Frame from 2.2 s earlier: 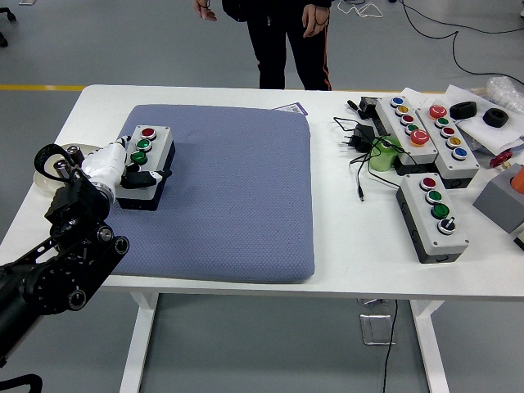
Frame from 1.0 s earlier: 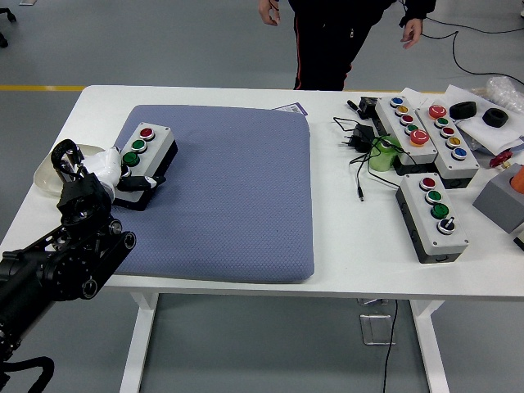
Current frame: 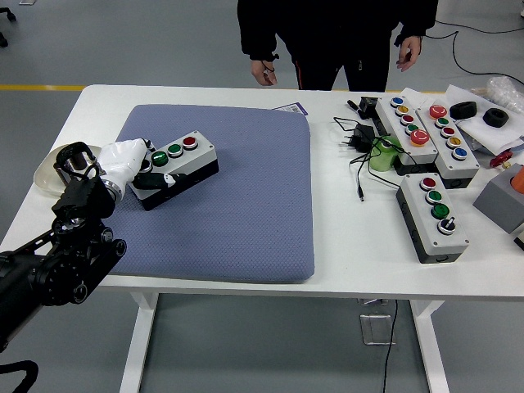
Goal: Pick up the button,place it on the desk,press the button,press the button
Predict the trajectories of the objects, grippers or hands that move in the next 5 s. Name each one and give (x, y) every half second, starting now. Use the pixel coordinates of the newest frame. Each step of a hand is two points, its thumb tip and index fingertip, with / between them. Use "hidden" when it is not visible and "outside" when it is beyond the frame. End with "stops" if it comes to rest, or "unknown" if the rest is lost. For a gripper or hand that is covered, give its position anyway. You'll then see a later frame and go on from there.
grey push-button control box: (173, 170) (200, 188) (219, 197) (222, 205) (220, 213) stops
white five-fingered robot hand: (185, 176)/(153, 147) (208, 197)/(189, 162) (223, 211)/(213, 169) (224, 219)/(216, 177) (223, 227)/(215, 185) (226, 220)/(229, 173) (227, 189)/(239, 122) (216, 185)/(234, 145) (204, 190)/(227, 180) (204, 200)/(227, 190) (206, 205)/(229, 195)
human hand on the left: (274, 81)/(269, 85) (283, 82)/(279, 86) (302, 70)/(298, 73) (306, 62)/(302, 66) (306, 57)/(302, 61) (287, 61)/(283, 64) (303, 66)/(299, 69) (305, 62)/(301, 65) (300, 61)/(296, 64) (283, 74)/(279, 78) (287, 84)/(282, 88)
human hand on the right: (399, 64)/(399, 70) (403, 67)/(403, 74) (436, 84)/(441, 88) (438, 87)/(443, 92) (431, 86)/(435, 93) (416, 82)/(418, 92) (435, 84)/(438, 91) (436, 86)/(440, 93) (430, 87)/(433, 94) (416, 80)/(417, 91) (420, 78)/(419, 90)

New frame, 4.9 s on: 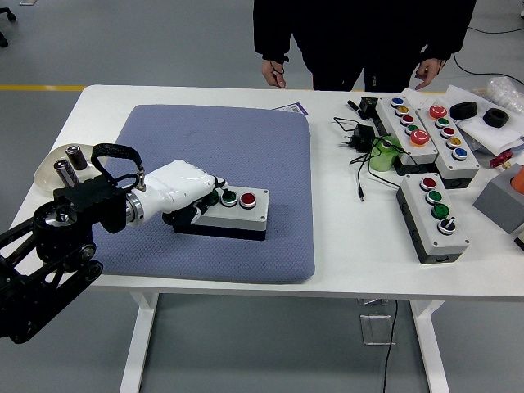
grey push-button control box: (219, 212) (219, 212) (218, 211) (218, 212) (219, 213) (217, 210) (216, 209) (216, 209) (216, 209) (209, 201) (176, 161)
white five-fingered robot hand: (206, 205)/(228, 195) (214, 204)/(236, 195) (226, 202)/(247, 194) (231, 205)/(249, 197) (233, 205)/(250, 198) (229, 178)/(247, 176) (231, 156)/(254, 144) (240, 155)/(263, 116) (238, 153)/(238, 90) (164, 82)/(167, 72) (64, 72)/(87, 84)
human hand on the left: (283, 84)/(278, 88) (301, 77)/(296, 80) (319, 65)/(315, 68) (325, 56)/(320, 59) (325, 56)/(321, 59) (304, 63)/(300, 66) (277, 55)/(273, 59) (256, 37)/(251, 41) (245, 36)/(239, 39) (246, 34)/(243, 38) (224, 43)/(220, 47)
human hand on the right: (418, 77)/(416, 89) (435, 82)/(436, 92) (455, 87)/(459, 93) (460, 88)/(466, 93) (459, 88)/(465, 93) (440, 71)/(438, 83) (380, 73)/(377, 86) (308, 99)/(314, 114) (274, 152)/(287, 187) (253, 180)/(245, 221) (197, 120)/(207, 152)

